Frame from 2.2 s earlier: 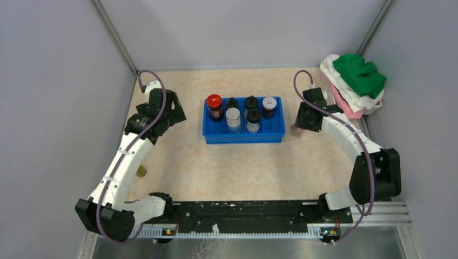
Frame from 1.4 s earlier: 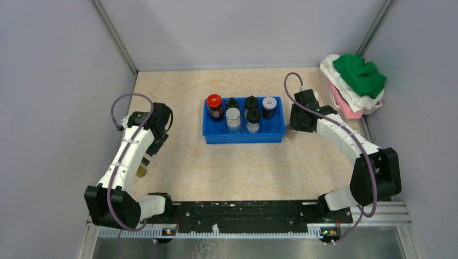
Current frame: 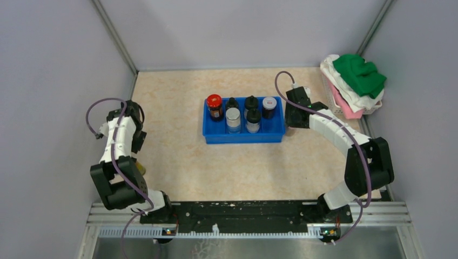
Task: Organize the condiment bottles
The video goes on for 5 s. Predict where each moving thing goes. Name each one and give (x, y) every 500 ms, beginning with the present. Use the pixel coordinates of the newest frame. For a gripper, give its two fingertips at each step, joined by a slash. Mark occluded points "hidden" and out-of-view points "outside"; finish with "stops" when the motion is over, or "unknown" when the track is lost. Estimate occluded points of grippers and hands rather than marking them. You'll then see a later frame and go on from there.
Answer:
slim yellow bottle: (139, 169) (139, 169) (139, 169) (139, 169) (139, 169) (138, 169) (137, 170) (137, 169) (137, 164) (142, 155) (165, 133)
robot's left gripper: (131, 166)/(138, 148) (131, 165)/(138, 147) (131, 170)/(137, 152) (129, 172)/(134, 154) (128, 174)/(133, 156) (127, 175)/(131, 157) (128, 168)/(129, 162) (128, 167)/(130, 160) (129, 158)/(134, 153) (138, 148)/(143, 144) (158, 129)/(163, 125)

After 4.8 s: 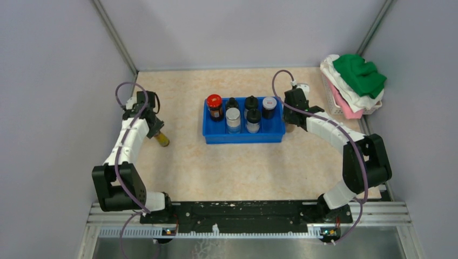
slim yellow bottle: (160, 137) (171, 127) (181, 118) (184, 116) (187, 115) (187, 115) (187, 116) (188, 116) (188, 115) hidden hidden
robot's left gripper: (152, 135)/(157, 130) (164, 124)/(169, 120) (174, 114)/(180, 111) (177, 110)/(183, 107) (180, 111)/(190, 108) (181, 116)/(192, 113) (182, 119)/(192, 116) (183, 113)/(194, 110) (180, 113)/(191, 110) stops

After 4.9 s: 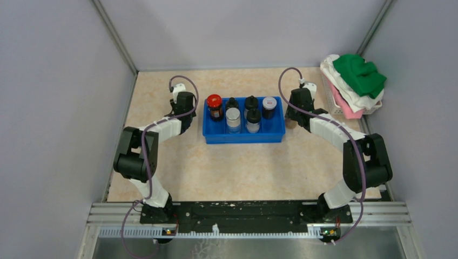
slim yellow bottle: hidden hidden (192, 110) (200, 95) (210, 89) (222, 94) (230, 99) (225, 105) (214, 111) (213, 114) (213, 118)
pink-capped spice shaker: (293, 119) (296, 127) (303, 116) (294, 99) (274, 94) (259, 103) (257, 107) (264, 107) (275, 108) (277, 111) (275, 115)
robot's left gripper: (181, 112)/(189, 110) (179, 112)/(187, 110) (186, 107)/(195, 106) (193, 89)/(202, 89) (204, 81)/(214, 83) (217, 86)/(225, 89) (229, 94)/(236, 98) (223, 96)/(231, 100) (209, 103)/(217, 105) (208, 107)/(217, 109) (208, 113)/(217, 115)
robot's right gripper: (291, 113)/(300, 115) (294, 120)/(303, 121) (302, 111)/(312, 113) (303, 87)/(315, 88) (273, 83)/(284, 81) (257, 93)/(266, 88) (255, 98)/(265, 94) (260, 99)/(270, 95) (278, 101)/(288, 100) (275, 104)/(285, 103) (273, 108)/(282, 107)

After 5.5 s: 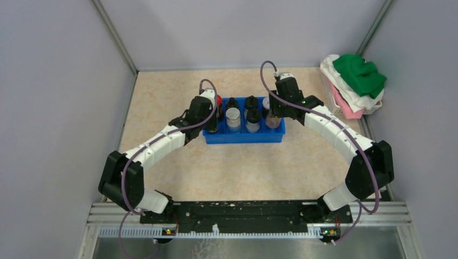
robot's left gripper: (209, 120)/(217, 122) (211, 117)/(219, 118) (212, 121)/(220, 122) (213, 120)/(221, 121) (212, 119)/(220, 120) (212, 119)/(220, 120) (212, 119)/(223, 120) (209, 120)/(221, 121) (208, 118)/(220, 119) (202, 117)/(215, 118) (192, 128)/(212, 129)
robot's right gripper: (271, 112)/(281, 111) (269, 112)/(279, 111) (268, 115)/(277, 114) (268, 118)/(277, 117) (267, 117)/(276, 116) (267, 117)/(276, 116) (267, 118)/(276, 117) (266, 120)/(278, 120) (267, 123)/(280, 122) (271, 118)/(286, 117) (285, 136)/(299, 136)

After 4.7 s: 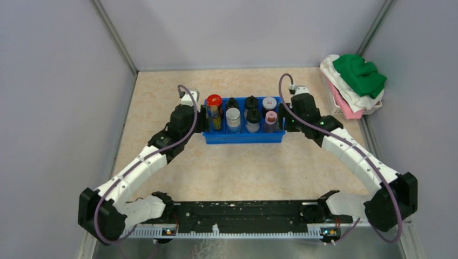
robot's left gripper: (197, 118)/(210, 118) (194, 133)/(214, 134) (196, 145)/(215, 144) (193, 136)/(213, 134) (195, 130)/(214, 129) (195, 128)/(213, 127) (195, 129)/(212, 127) (199, 128)/(209, 127) (198, 122)/(208, 121) (190, 115)/(206, 113) (204, 99)/(217, 99)
robot's right gripper: (277, 123)/(292, 123) (286, 138)/(301, 139) (287, 145)/(294, 145) (282, 133)/(289, 133) (280, 129)/(287, 129) (279, 129)/(285, 129) (281, 129)/(282, 129) (281, 128)/(282, 128) (278, 124)/(279, 124) (275, 122)/(283, 123) (279, 125)/(287, 125)

